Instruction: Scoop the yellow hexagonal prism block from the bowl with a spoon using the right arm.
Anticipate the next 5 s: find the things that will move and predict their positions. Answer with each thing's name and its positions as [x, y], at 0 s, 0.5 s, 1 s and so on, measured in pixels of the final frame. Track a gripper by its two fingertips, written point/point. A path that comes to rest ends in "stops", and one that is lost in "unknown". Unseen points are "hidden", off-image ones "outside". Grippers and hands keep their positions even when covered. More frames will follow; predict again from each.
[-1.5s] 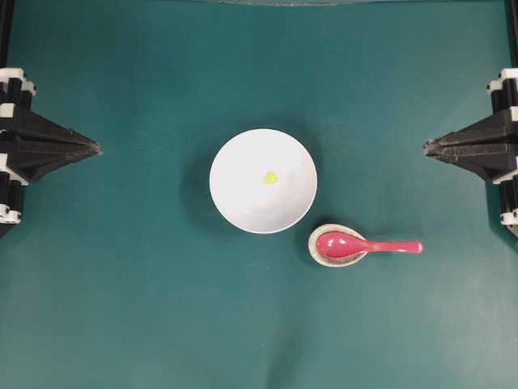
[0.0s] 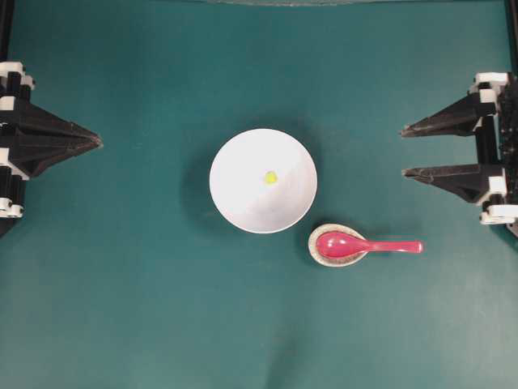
robot's right gripper: [414, 182]/[410, 120] [394, 200]/[391, 144] [395, 233]/[389, 182] [387, 261]/[383, 211] [386, 267]/[383, 218] [387, 267]/[384, 219] [387, 266]/[384, 222] [387, 265]/[384, 223] [386, 264]/[384, 224] [386, 264]/[384, 224] [385, 258]/[384, 230]

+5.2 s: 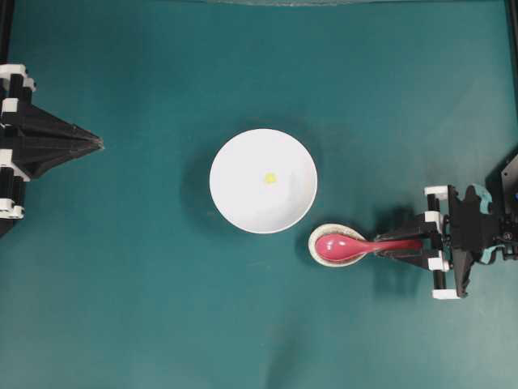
red spoon: [368, 247] [360, 225] [352, 202] [336, 187] [320, 178] [306, 175] [305, 176] [305, 177] [304, 177] [303, 180] [298, 178]
robot's right gripper: [385, 258]/[384, 230] [386, 247]/[384, 218] [372, 218]/[373, 188] [349, 193]/[351, 164] [344, 184]/[346, 156] [329, 184]/[331, 158] [323, 183]/[326, 157] [322, 180]/[326, 155] [322, 184]/[325, 158] [322, 187]/[326, 162] [316, 186]/[320, 161]

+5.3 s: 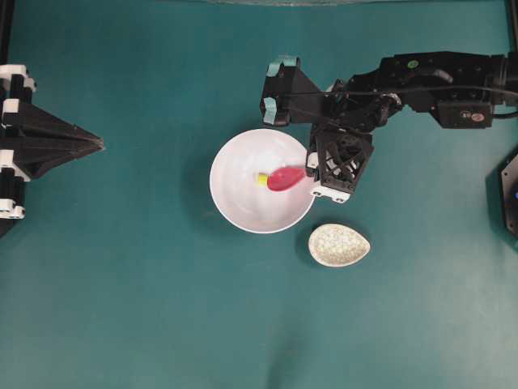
red spoon: [297, 174] [287, 169] [277, 164] [266, 150] [287, 155] [299, 174] [305, 178] [308, 183] [301, 188] [288, 187] [275, 185]
yellow hexagonal block: [262, 178] [252, 183] [248, 187] [254, 188] [254, 188] [254, 188] [254, 188] [254, 188] [253, 187] [245, 183] [238, 178]
robot's right gripper: [315, 183]/[318, 158] [299, 177]/[303, 151] [279, 169]/[284, 143] [277, 156]/[280, 127] [305, 162]/[308, 134] [317, 182]/[323, 154] [327, 188]/[333, 161] [326, 192]/[334, 166] [316, 198]/[324, 172] [302, 198]/[310, 173] [287, 194]/[295, 169]

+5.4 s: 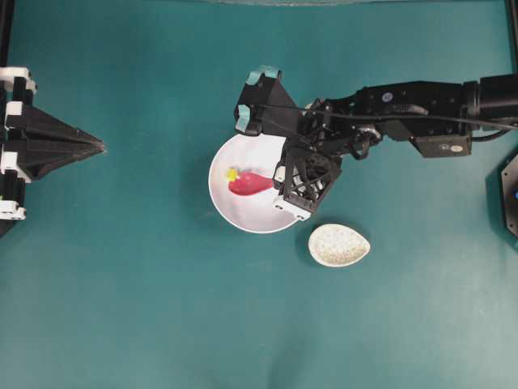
red spoon: [264, 183] [259, 180] [254, 177] [251, 174] [252, 173] [254, 171] [257, 167] [260, 163] [266, 154] [272, 146] [276, 146]
yellow hexagonal block: [231, 174] [225, 169] [220, 166] [218, 164] [229, 172] [230, 170] [231, 167] [233, 163] [236, 154] [240, 147] [245, 146]
robot's right gripper: [275, 190]/[283, 165] [274, 189]/[283, 165] [271, 187]/[280, 163] [267, 185]/[275, 160] [268, 184]/[277, 160] [269, 181]/[277, 156] [271, 175]/[279, 150] [277, 173]/[285, 147] [285, 164]/[292, 137] [291, 158]/[298, 130] [296, 156]/[303, 128]

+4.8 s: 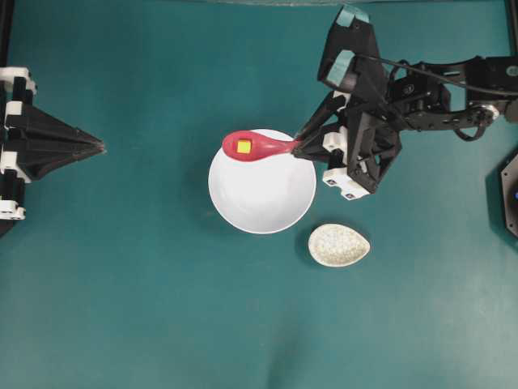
red spoon: [275, 146] [278, 146] [279, 146] [279, 146] [279, 145] [278, 143] [278, 143] [278, 143] [278, 143] [280, 142] [302, 139]
yellow hexagonal block: [244, 147] [246, 146] [248, 146] [248, 146] [247, 145] [247, 143] [247, 143] [246, 143] [251, 162] [263, 200] [260, 195]
robot's right gripper: [295, 157]/[301, 129] [297, 156]/[304, 128] [299, 157]/[306, 129] [299, 157]/[306, 129] [299, 155]/[306, 127] [298, 155]/[305, 126] [298, 155]/[305, 126] [298, 155]/[305, 127] [299, 151]/[304, 130] [299, 150]/[304, 129] [309, 149]/[313, 128]

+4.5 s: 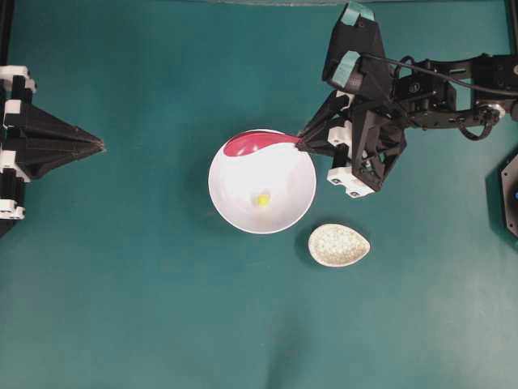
red spoon: [278, 143] [300, 139] [327, 147] [357, 185] [365, 221] [366, 239] [367, 242] [368, 246] stops
yellow hexagonal block: [263, 200] [260, 195] [259, 189] [264, 185] stops
robot's right gripper: [299, 150]/[304, 129] [306, 149]/[311, 128] [354, 157]/[357, 135] [380, 195]/[380, 175] [387, 230]/[387, 211] [385, 249]/[386, 231] [386, 251]/[389, 227] [385, 258]/[389, 219] [379, 260]/[378, 214] [382, 262]/[380, 217] [386, 265]/[385, 221]

